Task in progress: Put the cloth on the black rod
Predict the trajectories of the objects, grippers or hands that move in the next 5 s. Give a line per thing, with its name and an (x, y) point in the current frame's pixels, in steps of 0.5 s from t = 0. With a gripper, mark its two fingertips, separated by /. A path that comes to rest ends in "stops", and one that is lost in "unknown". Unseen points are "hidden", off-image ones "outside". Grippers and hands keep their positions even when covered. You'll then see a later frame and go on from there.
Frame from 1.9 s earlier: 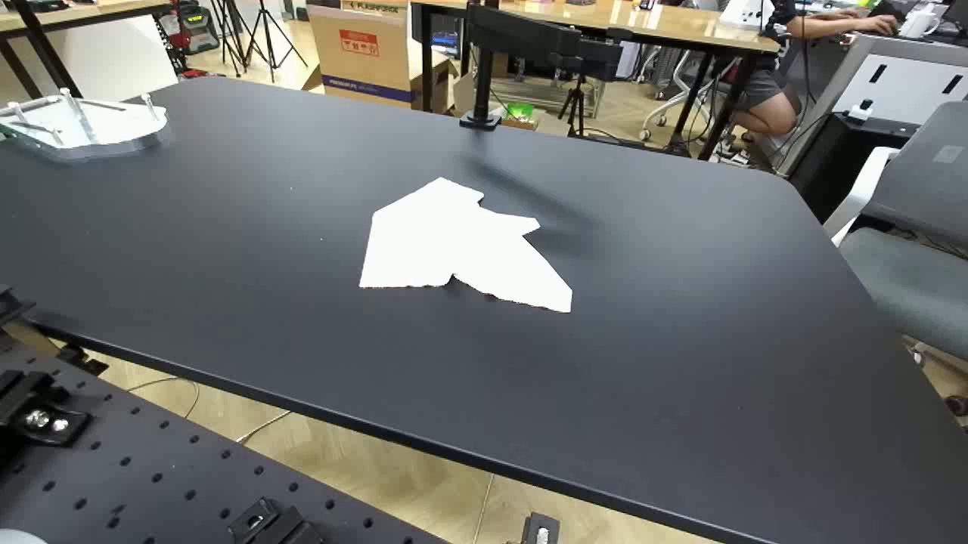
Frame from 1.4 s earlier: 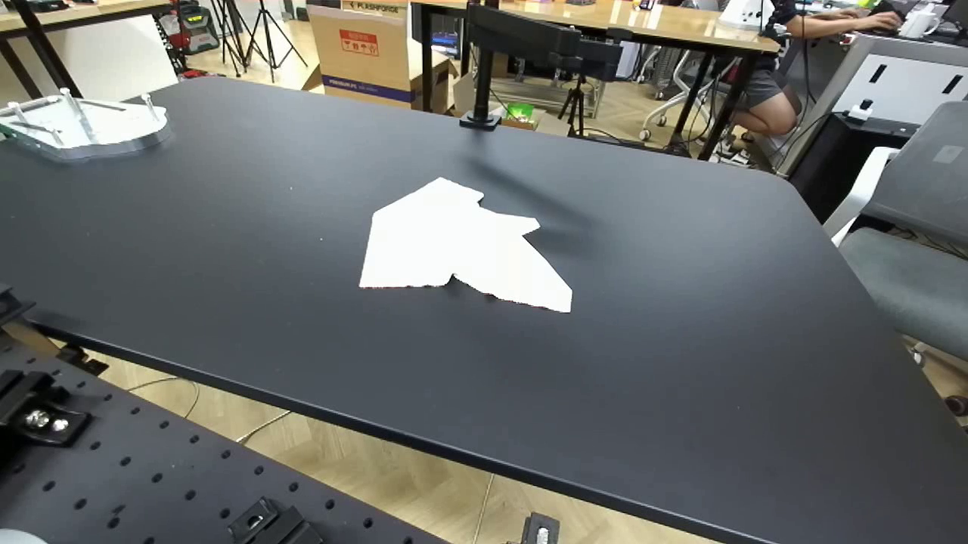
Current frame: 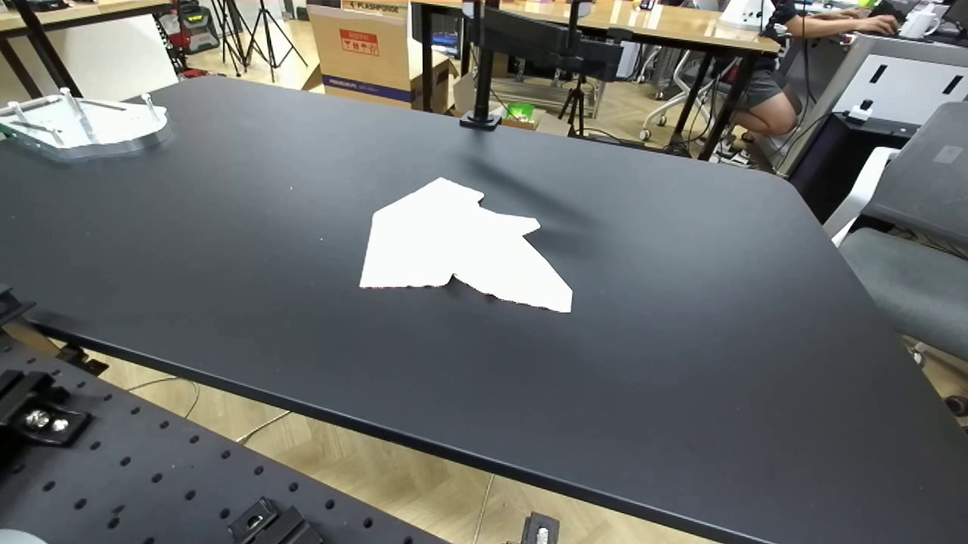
white cloth: (458, 249) (458, 249) (458, 249) (458, 249) (458, 249) (458, 249) (464, 248) (470, 238) (461, 219) (429, 135) (420, 74)
black two-finger gripper: (476, 41)/(572, 36) (482, 52)/(573, 47) (430, 79)/(517, 73) (411, 111)/(497, 103) (407, 158)/(491, 151) (438, 229)/(514, 219) (465, 247)/(513, 238) (477, 238)/(486, 236) (469, 190)/(473, 189) (436, 83)/(441, 83) (417, 17)/(423, 17)

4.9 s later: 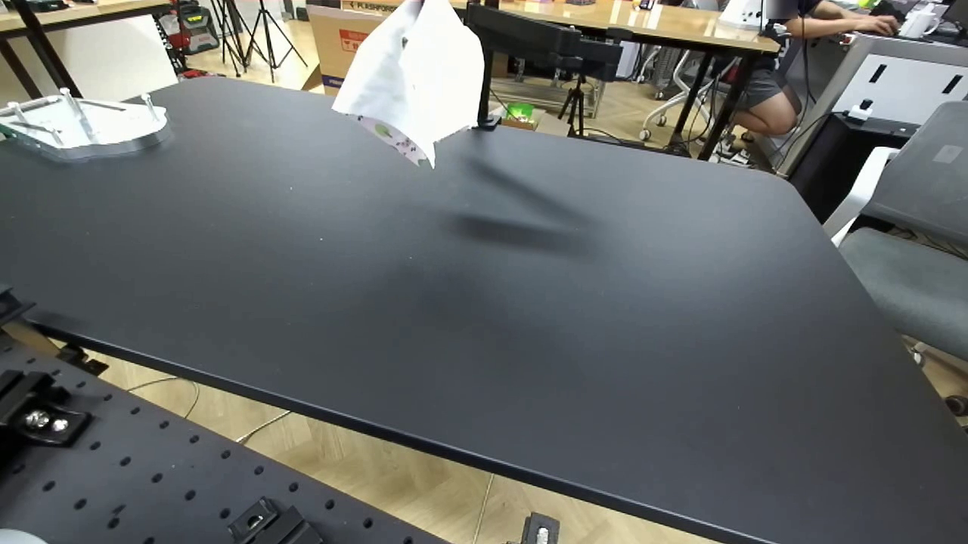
white cloth: (414, 80) (437, 57) (497, 24) (549, 2) (571, 6) (569, 9) (565, 33) (562, 78) (555, 68) (537, 122) (522, 198)
black two-finger gripper: (417, 17)/(423, 17) outside outside outside outside outside outside (574, 42)/(599, 41) (569, 26)/(628, 21) outside outside

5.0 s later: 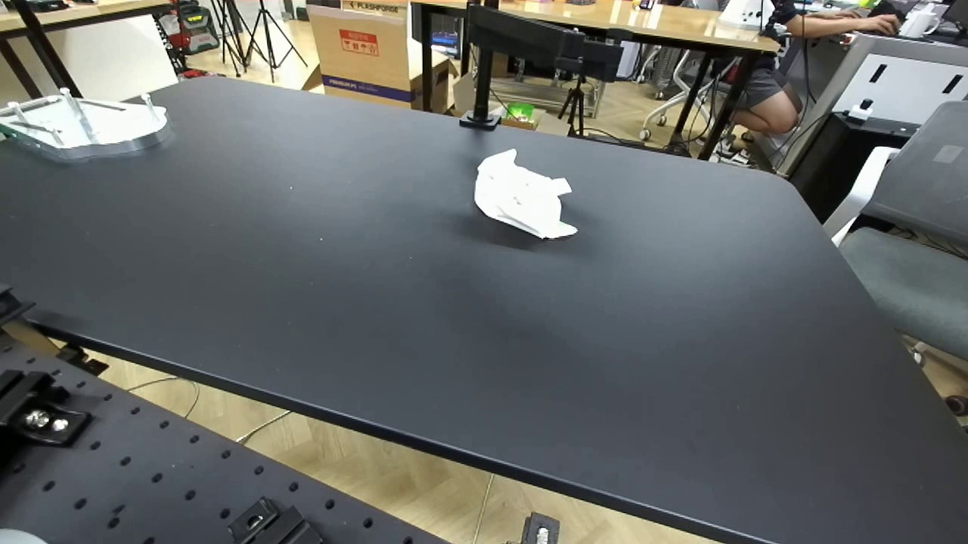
white cloth: (522, 198) (522, 198) (522, 198) (522, 198) (522, 198) (522, 198) (522, 198) (522, 198) (521, 197) (515, 189) (504, 167)
black two-finger gripper: outside outside outside outside (466, 73)/(546, 62) (465, 107)/(542, 97) (468, 159)/(536, 150) (482, 194)/(534, 184) (496, 223)/(528, 215) (495, 197)/(501, 195) (481, 145)/(486, 144)

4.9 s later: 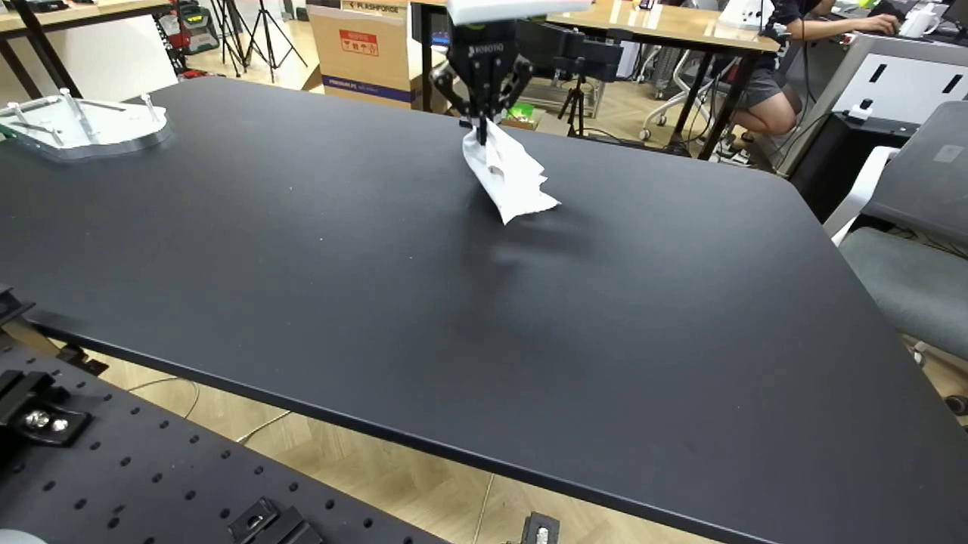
white cloth: (507, 172) (488, 131) (470, 90) (488, 43) (552, 18) (586, 20) (583, 23) (579, 24) (573, 24) (568, 25) (564, 26)

